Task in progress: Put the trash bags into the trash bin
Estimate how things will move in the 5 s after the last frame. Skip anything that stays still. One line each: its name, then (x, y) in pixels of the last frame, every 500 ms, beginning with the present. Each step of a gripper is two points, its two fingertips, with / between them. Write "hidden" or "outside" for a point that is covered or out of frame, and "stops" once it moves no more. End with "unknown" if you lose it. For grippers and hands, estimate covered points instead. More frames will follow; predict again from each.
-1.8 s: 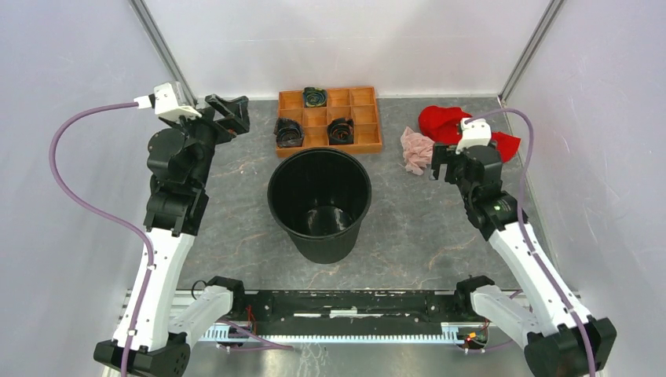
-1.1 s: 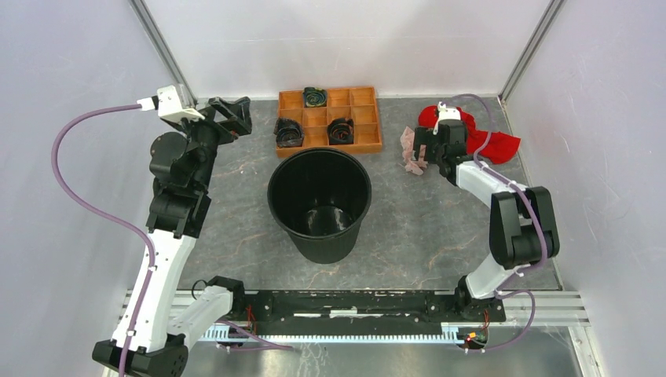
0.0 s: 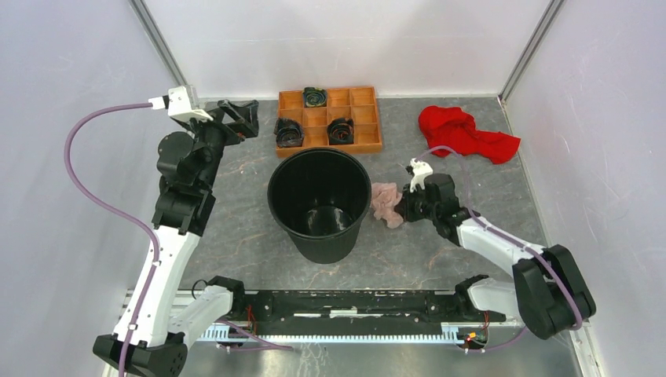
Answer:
pink plastic trash bag: (387, 204) (359, 221) (349, 216) (385, 201) (393, 196) (392, 186) (388, 176) (391, 180) (392, 186) (396, 188) (399, 192)
black trash bin: (319, 204) (301, 206) (269, 210) stops
robot's left gripper: (225, 107)/(255, 101) (253, 107)/(278, 110) (330, 138)/(348, 145) (370, 158)/(394, 168) (374, 172)/(399, 182) (380, 185)/(380, 185) (378, 174)/(378, 174) (378, 178)/(379, 178) (353, 183)/(375, 193) (367, 193)/(395, 211) (370, 195)/(390, 206)
robot's right gripper: (395, 208)/(395, 208) (362, 226)/(362, 226) (335, 223)/(335, 223) (394, 212)/(394, 212) (398, 203)/(398, 203) (401, 203)/(402, 202) (401, 208)/(416, 199) (391, 203)/(412, 188) (407, 193)/(407, 193) (401, 198)/(401, 198) (403, 200)/(403, 200)

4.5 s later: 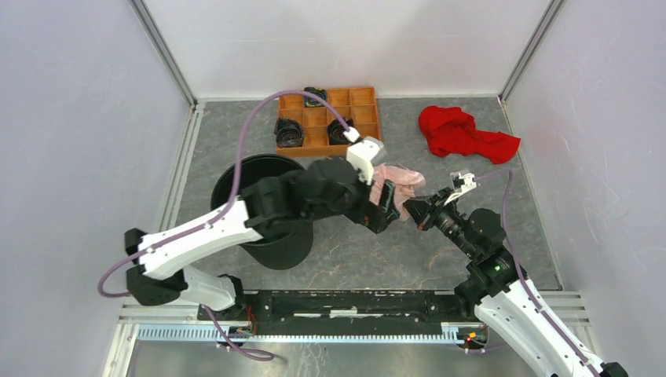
pink plastic trash bag: (396, 188) (399, 192) (401, 193) (386, 200) (375, 211) (395, 218) (400, 234) (412, 210) (424, 178) (423, 186) (427, 188)
robot's left gripper: (368, 194)/(396, 212) (371, 195)/(389, 206) (374, 196)/(375, 196) (370, 190)/(370, 190) (371, 179)/(371, 179) (387, 192)/(387, 192) (385, 194)/(394, 202) (350, 183)/(378, 199) (323, 170)/(347, 184) (333, 180)/(350, 192) (337, 194)/(350, 204)
robot's right gripper: (401, 198)/(401, 198) (403, 200)/(403, 200) (405, 202)/(405, 202) (404, 217)/(415, 214) (404, 203)/(426, 191) (386, 208)/(401, 179) (382, 203)/(382, 203) (409, 175)/(409, 175) (437, 146)/(437, 146) (452, 155)/(452, 155) (458, 158)/(458, 158)

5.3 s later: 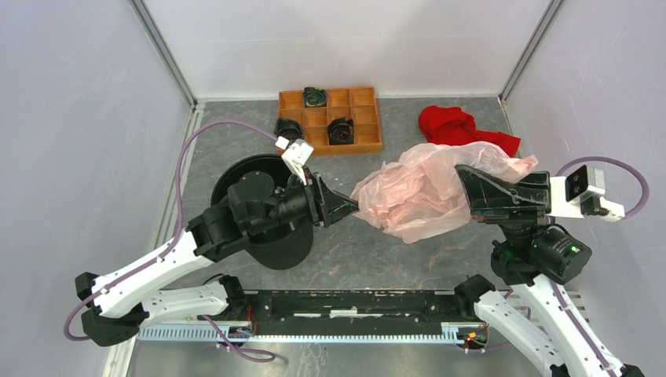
pink plastic trash bag: (431, 191) (416, 175) (396, 187) (402, 148) (402, 127) (392, 159) (411, 133) (401, 140) (405, 151) (386, 146) (394, 159)
robot's left gripper: (351, 199)/(360, 205) (345, 177)/(345, 177) (366, 151)/(366, 151) (338, 106)/(338, 106) (340, 98)/(340, 98) (359, 116)/(359, 116) (340, 131)/(340, 131) (301, 86)/(301, 86) (355, 136)/(355, 136) (331, 123)/(331, 123) (331, 90)/(331, 90)
robot's right gripper: (460, 160)/(460, 160) (453, 134)/(453, 134) (432, 171)/(432, 171) (422, 153)/(422, 153) (444, 108)/(444, 108) (414, 114)/(414, 114) (410, 193)/(410, 193) (467, 112)/(467, 112) (418, 159)/(418, 159) (416, 172)/(416, 172) (475, 119)/(475, 119)

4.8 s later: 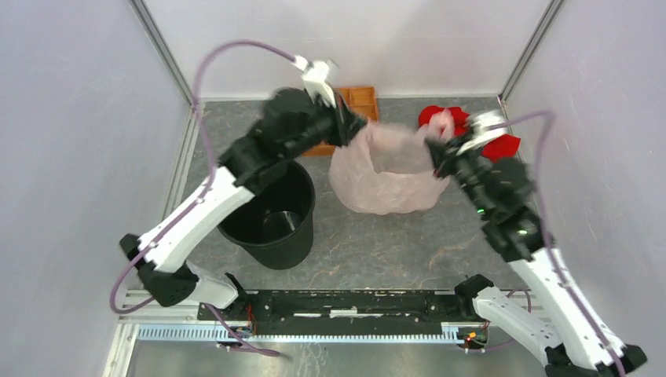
pink plastic trash bag: (388, 169) (406, 140) (385, 110) (410, 139) (386, 122) (404, 137) (406, 148) (374, 155) (367, 171) (369, 189) (368, 189)
robot's left gripper: (365, 122)/(365, 122) (337, 122)/(337, 122) (318, 99)/(318, 99) (359, 141)/(359, 141) (309, 93)/(309, 93) (323, 86)/(323, 86) (349, 118)/(349, 118) (309, 103)/(309, 103) (354, 124)/(354, 124) (389, 145)/(389, 145) (398, 144)/(398, 144)
robot's right gripper: (427, 139)/(427, 139) (414, 190)/(414, 190) (483, 131)/(483, 131) (420, 159)/(420, 159) (423, 143)/(423, 143) (472, 119)/(472, 119) (413, 165)/(413, 165) (422, 166)/(422, 166) (426, 156)/(426, 156) (385, 168)/(394, 159) (373, 172)/(394, 152)

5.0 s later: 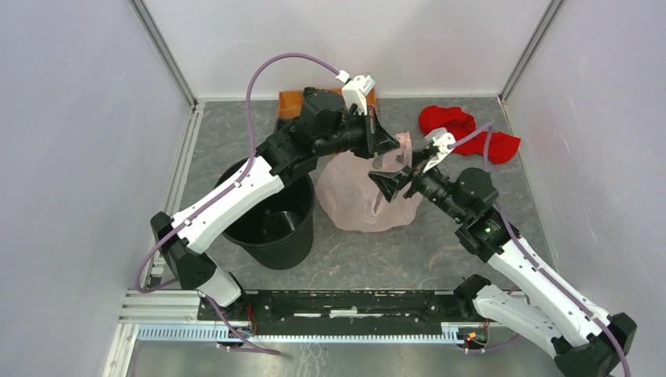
pink plastic trash bag: (368, 188) (380, 187) (414, 186) (419, 194) (422, 191) (449, 169) (438, 123) (361, 125) (343, 168) stops
black trash bin: (264, 210) (264, 210) (264, 210) (269, 208) (312, 191) (328, 194) stops
robot's left gripper: (399, 145)/(399, 145) (352, 146)/(382, 152) (295, 178)/(327, 183) (312, 194)/(325, 197) (349, 190)/(352, 191) (360, 198)/(377, 206) (290, 173)/(317, 187) (237, 181)/(249, 202) (212, 169)/(225, 180) (300, 174)/(318, 177) (312, 187)/(320, 188)
robot's right gripper: (370, 172)/(392, 154) (406, 160)/(406, 160) (427, 164)/(427, 164) (432, 166)/(432, 166) (445, 166)/(445, 166) (479, 144)/(480, 144) (427, 89)/(427, 89) (370, 84)/(370, 84) (392, 119)/(392, 119) (395, 117)/(395, 117) (352, 124)/(352, 124)

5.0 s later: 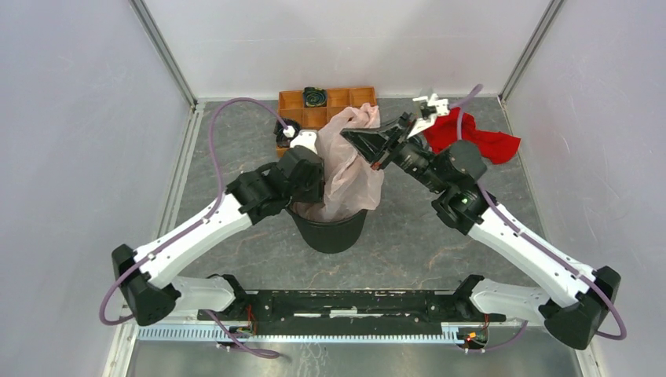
pink plastic trash bag: (343, 167) (336, 177) (347, 180) (354, 182) (356, 185) (356, 187) (356, 187) (354, 191) (355, 190) (353, 189) (350, 187)
black trash bin: (329, 194) (329, 194) (343, 192) (353, 191) stops
robot's left gripper: (313, 187)/(324, 188) (276, 174)/(301, 176) (273, 192)/(294, 192) (306, 191)/(325, 192) (293, 167)/(319, 169) (332, 161)/(354, 155) (349, 156)/(354, 154) (342, 168)/(342, 168) (326, 169)/(326, 169) (325, 171)/(325, 171) (273, 177)/(279, 176)
robot's right gripper: (344, 129)/(344, 129) (322, 152)/(322, 152) (332, 164)/(332, 164) (350, 166)/(350, 166) (350, 169)/(350, 169) (343, 170)/(343, 170) (343, 173)/(343, 173) (342, 187)/(357, 173) (351, 180)/(372, 163) (344, 170)/(356, 160) (382, 157)/(382, 157)

